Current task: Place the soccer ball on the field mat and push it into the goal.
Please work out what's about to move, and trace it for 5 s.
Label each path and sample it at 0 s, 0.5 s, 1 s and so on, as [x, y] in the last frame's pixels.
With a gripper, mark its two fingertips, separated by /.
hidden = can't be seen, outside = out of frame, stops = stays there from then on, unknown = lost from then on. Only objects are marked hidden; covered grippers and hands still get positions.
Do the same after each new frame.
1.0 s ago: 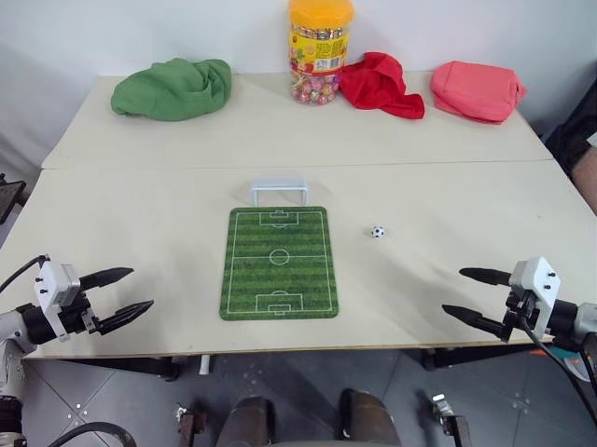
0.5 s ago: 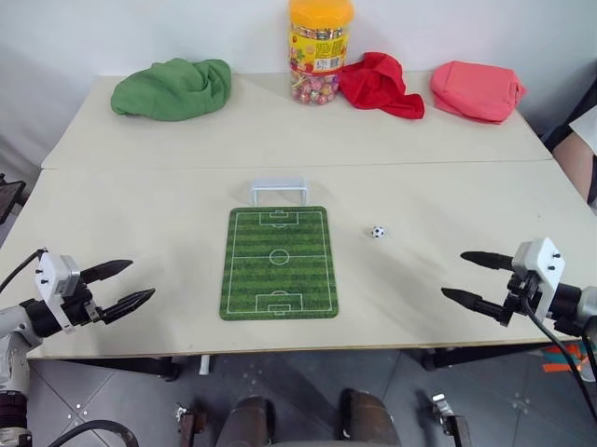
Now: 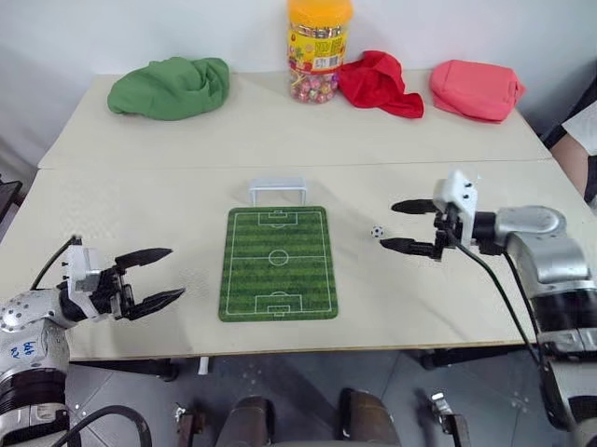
small soccer ball: [378, 232] [366, 229] [364, 229] [351, 224] [271, 290] [270, 302] stops
green soccer field mat: [279, 264] [269, 265] [269, 265] [269, 265] [269, 265] [269, 265] [269, 265] [269, 267] [269, 272] stops
left gripper: [173, 250]/[186, 289] [174, 269]/[186, 310] [172, 263]/[185, 304] [182, 264]/[192, 307] [170, 287]/[179, 330] [167, 306]/[175, 350] [159, 298]/[170, 343] [164, 295]/[174, 339] [170, 288]/[179, 332] [172, 283]/[181, 325] [173, 282]/[182, 324]
right gripper: [391, 208]/[380, 241] [367, 220]/[358, 251] [358, 222]/[354, 239] [343, 218]/[341, 232] [261, 283]/[264, 299] [262, 296]/[264, 311] [262, 297]/[264, 313] [259, 295]/[262, 316] [251, 281]/[258, 319] [258, 291]/[265, 320] [257, 318]/[257, 323]

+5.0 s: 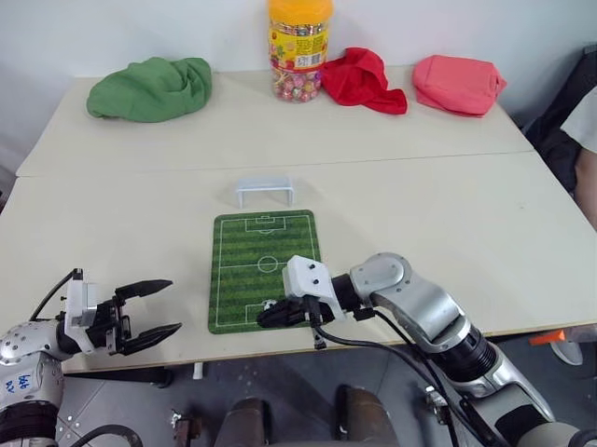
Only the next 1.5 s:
small soccer ball: [271, 306] [266, 270] [261, 223] [266, 198]
left gripper: [173, 282]/[182, 324] [173, 283]/[182, 325] [173, 281]/[182, 324] [161, 257]/[176, 292]
right gripper: [257, 318]/[257, 323] [263, 283]/[264, 287] [271, 236]/[272, 240] [327, 240]/[328, 245]

